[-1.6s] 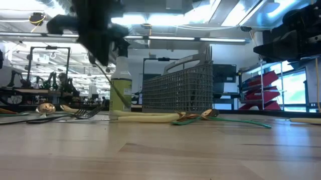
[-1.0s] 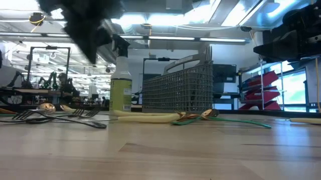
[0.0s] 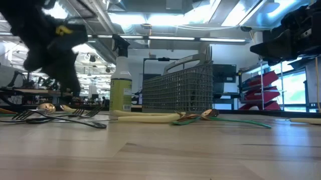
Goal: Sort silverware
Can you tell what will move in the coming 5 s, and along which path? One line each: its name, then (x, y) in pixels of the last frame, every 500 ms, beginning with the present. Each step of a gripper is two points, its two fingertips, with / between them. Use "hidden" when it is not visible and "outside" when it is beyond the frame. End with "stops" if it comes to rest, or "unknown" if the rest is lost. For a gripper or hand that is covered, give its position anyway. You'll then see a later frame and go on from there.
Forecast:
dark metal fork: (59, 119) (59, 119) (59, 119) (59, 119) (61, 118) (66, 117) (53, 120) stops
dark metal fork: (52, 117) (52, 117) (52, 117) (62, 116) (74, 113) (88, 101) (108, 79) (144, 41) (170, 14) (183, 22) (195, 29)
robot's left gripper: (81, 89)/(81, 89) (69, 111)/(74, 110) (74, 123)/(79, 124) (75, 125)/(75, 125) (85, 118)/(85, 118) (109, 101)/(109, 101) (131, 82)/(131, 81) (168, 35)/(168, 35) outside (207, 9)/(207, 8) (202, 25)/(202, 25)

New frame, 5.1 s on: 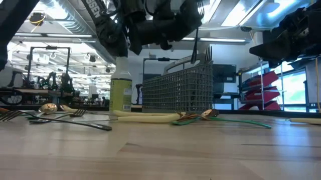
dark metal fork: (197, 31) (200, 39) (203, 47) (202, 58) (201, 69) (200, 73) stops
robot's left gripper: (201, 22)/(201, 22) (205, 31)/(205, 31) (206, 44)/(206, 44) (207, 54)/(207, 54) (205, 55)/(209, 52) (201, 53)/(205, 50) (199, 52)/(203, 50) outside (109, 38)/(113, 34) (66, 99)/(70, 97) (70, 104)/(76, 101)
robot's right gripper: (249, 50)/(249, 50) (250, 50)/(250, 50) (250, 50)/(250, 50) (250, 50)/(250, 50) (250, 50)/(250, 50) (250, 50)/(250, 50) (250, 50)/(250, 50) (249, 58)/(249, 58) (247, 77)/(247, 77) stops

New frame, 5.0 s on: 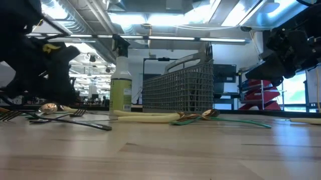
dark metal fork: (53, 120) (53, 120) (53, 120) (53, 120) (53, 120) (53, 120) (53, 120) (62, 113) (68, 106) (65, 103) (43, 118)
dark metal fork: (58, 118) (58, 118) (58, 118) (58, 118) (58, 118) (58, 118) (56, 117) (56, 103) (64, 90) (83, 84) (100, 71)
robot's left gripper: (70, 104)/(76, 101) (72, 107)/(78, 104) (62, 97)/(68, 95) (57, 98)/(63, 98) (60, 111)/(72, 111) (67, 120)/(75, 121) (71, 120)/(71, 120) (82, 106)/(82, 106) (94, 89)/(94, 89) (102, 84)/(102, 84) (116, 69)/(116, 69)

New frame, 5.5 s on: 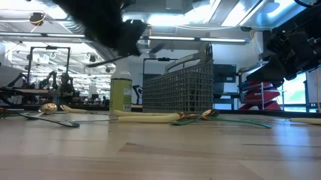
dark metal fork: (125, 56) (148, 41) (171, 26) (187, 26) (197, 32) (199, 37) (201, 42) (201, 48) (201, 55) (200, 62) (198, 68)
robot's left gripper: (138, 55)/(139, 55) (180, 30)/(180, 29) outside (192, 9)/(192, 8) (201, 23)/(201, 23) (201, 23)/(202, 23) (204, 37)/(205, 37) (207, 38)/(207, 38) (208, 38)/(208, 38) (211, 47)/(211, 47) (210, 46)/(210, 46)
robot's right gripper: (246, 78)/(246, 78) (246, 78)/(246, 78) (247, 80)/(247, 80) (247, 80)/(247, 80) (246, 80)/(246, 80) (242, 67)/(242, 67) (238, 39)/(238, 39) (229, 19)/(229, 19) (210, 28)/(210, 28) (207, 31)/(207, 31) (206, 30)/(206, 30)

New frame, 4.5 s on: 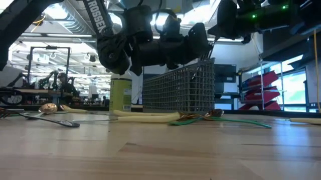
dark metal fork: (202, 73) (199, 75) (196, 77) stops
dark metal fork: (200, 62) (198, 68) (196, 74) (196, 77) stops
robot's left gripper: (211, 47)/(211, 47) (210, 46)/(210, 46) (208, 46)/(211, 44) (203, 29)/(209, 26) outside (107, 9)/(108, 1) (71, 54)/(67, 49) (38, 87)/(30, 86) (31, 119)/(19, 122) (32, 123)/(17, 127) (37, 125)/(22, 128)
robot's right gripper: (207, 31)/(207, 31) (206, 30)/(206, 30) (205, 29)/(205, 29) (203, 34)/(203, 34) (200, 31)/(200, 31) (206, 19)/(206, 19) (221, 13)/(221, 13) (240, 24)/(240, 24) (239, 52)/(239, 52) (239, 51)/(239, 51) (238, 48)/(238, 48)

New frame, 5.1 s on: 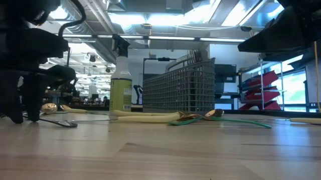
dark metal fork: (37, 119) (39, 118) (58, 48) (72, 15) (113, 3) hidden hidden hidden hidden (171, 29) (190, 53)
robot's left gripper: (35, 126)/(22, 128) (33, 123)/(32, 123) (52, 57)/(51, 56) (74, 12)/(74, 11) outside outside outside outside outside outside outside
robot's right gripper: (238, 48)/(238, 48) outside outside outside (159, 5)/outside (153, 3)/(153, 2) outside outside (163, 0)/(163, 0) (215, 34)/(215, 34) (227, 33)/(227, 33)

